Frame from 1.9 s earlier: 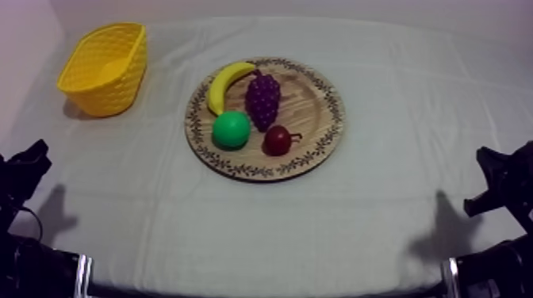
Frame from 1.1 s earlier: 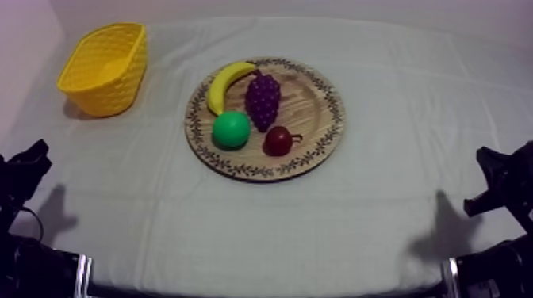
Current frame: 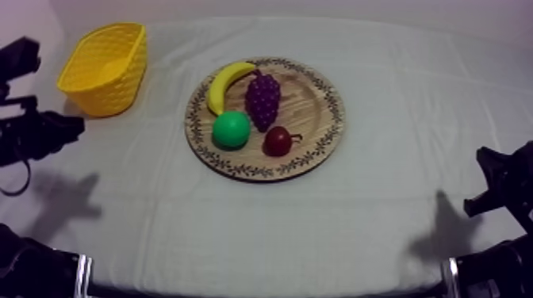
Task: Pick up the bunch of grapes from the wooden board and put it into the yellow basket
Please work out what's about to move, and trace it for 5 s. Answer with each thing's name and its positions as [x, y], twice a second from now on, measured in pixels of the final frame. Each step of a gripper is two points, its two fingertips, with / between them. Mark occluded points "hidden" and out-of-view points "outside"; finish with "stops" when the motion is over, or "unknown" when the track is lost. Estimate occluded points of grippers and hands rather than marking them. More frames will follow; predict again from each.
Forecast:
purple bunch of grapes: [263, 101] [263, 101] [263, 101] [263, 101] [263, 101] [263, 101] [263, 101] [263, 101] [262, 91] [252, 67] [221, 39]
robot's left gripper: [82, 123]/[82, 123] [133, 87]/[133, 87] [206, 58]/[206, 58] [255, 46]/[258, 46] [234, 57]/[277, 59] [235, 74]/[286, 78] [242, 92]/[289, 98] [243, 97]/[282, 102] [250, 89]/[285, 95] [240, 60]/[279, 67] [206, 34]/[246, 38]

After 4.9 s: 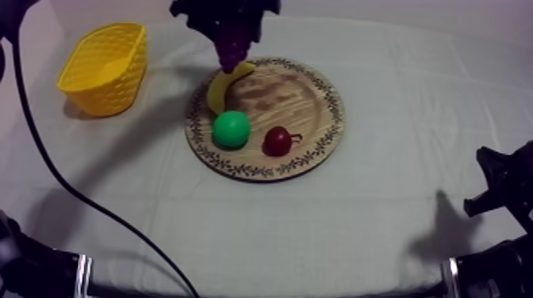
purple bunch of grapes: [232, 41] [178, 34] [123, 27] [92, 29] [101, 53] [107, 72] stops
robot's left gripper: [217, 38]/[257, 42] [155, 23]/[191, 22] [99, 23]/[131, 19] [83, 34]/[113, 29] [95, 61]/[125, 56] [87, 67]/[128, 59] [76, 52]/[113, 42] [62, 45]/[87, 39] [63, 78]/[73, 77] [63, 134]/[64, 134] [60, 154]/[60, 154]

